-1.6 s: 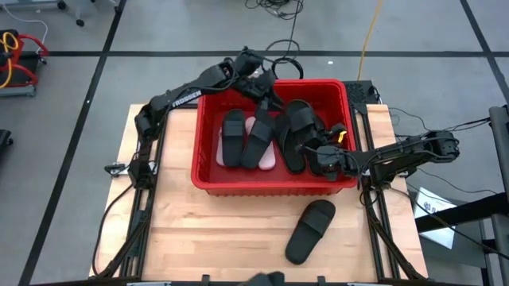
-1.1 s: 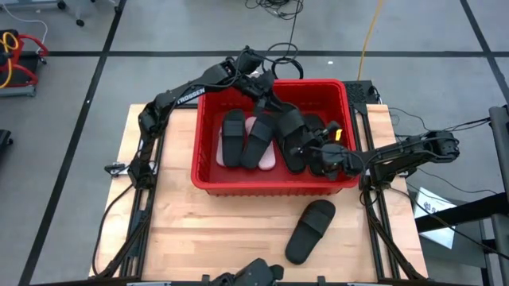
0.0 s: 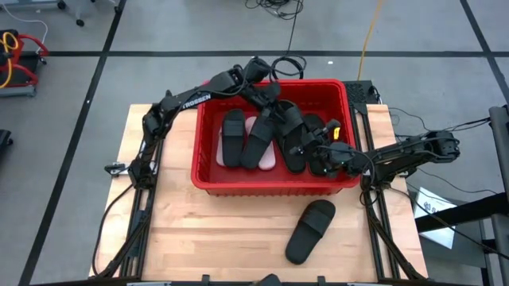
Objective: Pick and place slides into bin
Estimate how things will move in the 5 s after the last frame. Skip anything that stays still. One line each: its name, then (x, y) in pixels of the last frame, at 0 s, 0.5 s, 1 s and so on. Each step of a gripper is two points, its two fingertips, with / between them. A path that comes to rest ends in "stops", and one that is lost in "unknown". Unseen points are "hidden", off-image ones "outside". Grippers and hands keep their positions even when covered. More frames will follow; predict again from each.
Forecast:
black slide sandal: (295, 128) (297, 120) (299, 111) (293, 115) (295, 120) (296, 122) (296, 123) (298, 118) (304, 112) (311, 114) (322, 105)
robot's left gripper: (287, 120)/(285, 125) (285, 118)/(285, 118) (285, 105)/(285, 105) (281, 108)/(281, 108) (284, 116)/(284, 116) (285, 113)/(285, 113) (285, 118)/(285, 118) (285, 111)/(285, 111) (291, 109)/(291, 109) (294, 113)/(294, 113) (293, 103)/(293, 105)
robot's right gripper: (302, 117)/(303, 117) (303, 117)/(304, 116) (310, 117)/(318, 114) (328, 114)/(336, 111) (314, 127)/(322, 121) (306, 133)/(312, 127) (301, 131)/(304, 126) (304, 123)/(311, 117) (303, 120)/(311, 116) (301, 116)/(305, 113) (313, 106)/(314, 106)

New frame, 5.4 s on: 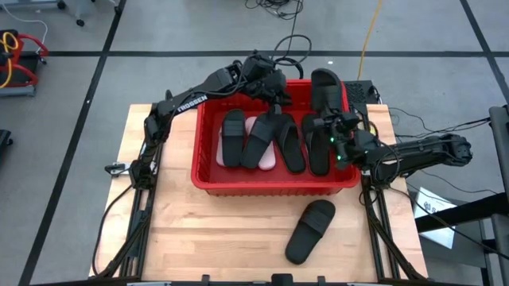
black slide sandal: (328, 98) (333, 83) (318, 106) (314, 117) (314, 125) (316, 129) (316, 131) stops
robot's left gripper: (291, 99)/(292, 104) (287, 92)/(288, 97) (278, 80)/(280, 86) (277, 78)/(278, 84) (277, 78)/(278, 84) (277, 78)/(278, 84) (277, 78)/(278, 84) (276, 79)/(277, 85) (263, 73)/(264, 79) (278, 79)/(279, 86) (275, 78)/(277, 85)
robot's right gripper: (325, 101)/(325, 101) (329, 84)/(329, 84) (316, 102)/(316, 102) (312, 114)/(312, 114) (314, 121)/(314, 121) (312, 123)/(314, 123) (308, 125)/(315, 126) (310, 118)/(316, 117) (311, 117)/(311, 117) (320, 119)/(320, 119) (315, 119)/(315, 119)

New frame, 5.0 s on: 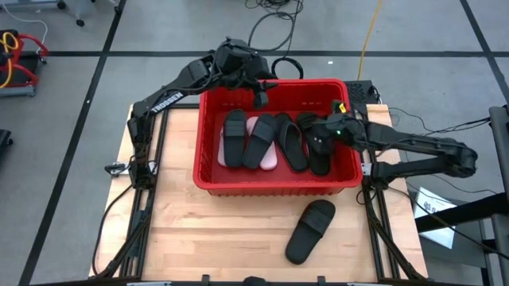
robot's right gripper: (315, 118)/(315, 118) (312, 127)/(312, 124) (310, 131)/(311, 125) (310, 127)/(311, 121) (310, 122)/(310, 121) (319, 114)/(319, 114) (322, 124)/(322, 124) (321, 128)/(322, 126) (320, 130)/(323, 124) (319, 131)/(322, 124) (320, 135)/(323, 127)

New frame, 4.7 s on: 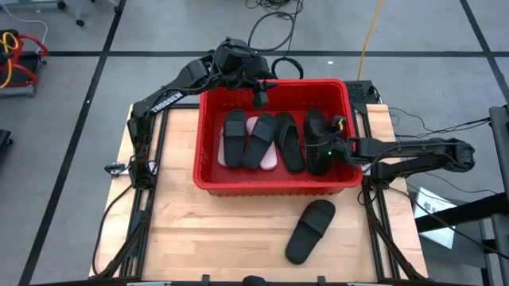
robot's left gripper: (275, 78)/(277, 84) (275, 78)/(277, 84) (275, 78)/(277, 85) (274, 79)/(276, 86) (274, 79)/(275, 86) (274, 79)/(275, 86) (273, 78)/(275, 85) (267, 76)/(268, 82) (255, 86)/(256, 94) (237, 116)/(237, 124) (233, 134)/(232, 142)
robot's right gripper: (319, 131)/(322, 124) (319, 136)/(322, 128) (317, 140)/(320, 132) (315, 139)/(319, 131) (314, 143)/(317, 135) (315, 143)/(318, 135) (314, 143)/(318, 135) (317, 152)/(318, 143) (337, 198)/(337, 198) (350, 235)/(350, 235) (343, 250)/(343, 250)

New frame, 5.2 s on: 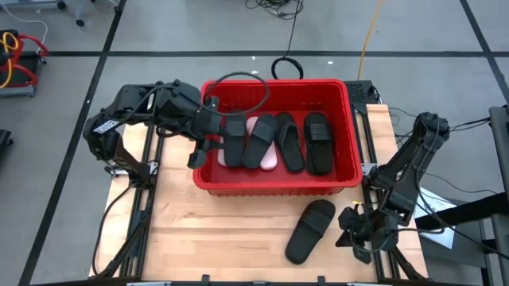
black slide sandal: (310, 231) (310, 231) (310, 231) (306, 233) (303, 232) (300, 227) (298, 236) (296, 245) (293, 253) (290, 189) (294, 138)
robot's right gripper: (337, 247)/(337, 247) (338, 231)/(338, 227) (330, 225)/(332, 218) (325, 230)/(326, 223) (321, 229)/(320, 225) (319, 226)/(319, 225) (321, 237)/(321, 237) (319, 247)/(319, 247) (320, 251)/(320, 251) (315, 203)/(315, 203) (318, 146)/(318, 146)

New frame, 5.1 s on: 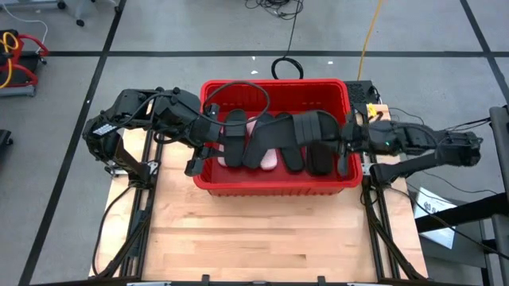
black slide sandal: (296, 130) (293, 137) (296, 150) (296, 151) (293, 150) (291, 147) stops
robot's right gripper: (318, 141)/(318, 141) (310, 142)/(310, 142) (313, 150)/(313, 150) (315, 152)/(315, 152) (310, 141)/(310, 141) (305, 132)/(305, 132) (302, 125)/(302, 125) (303, 125)/(303, 125) (301, 123)/(301, 123) (305, 119)/(304, 117) (303, 116)/(300, 110)

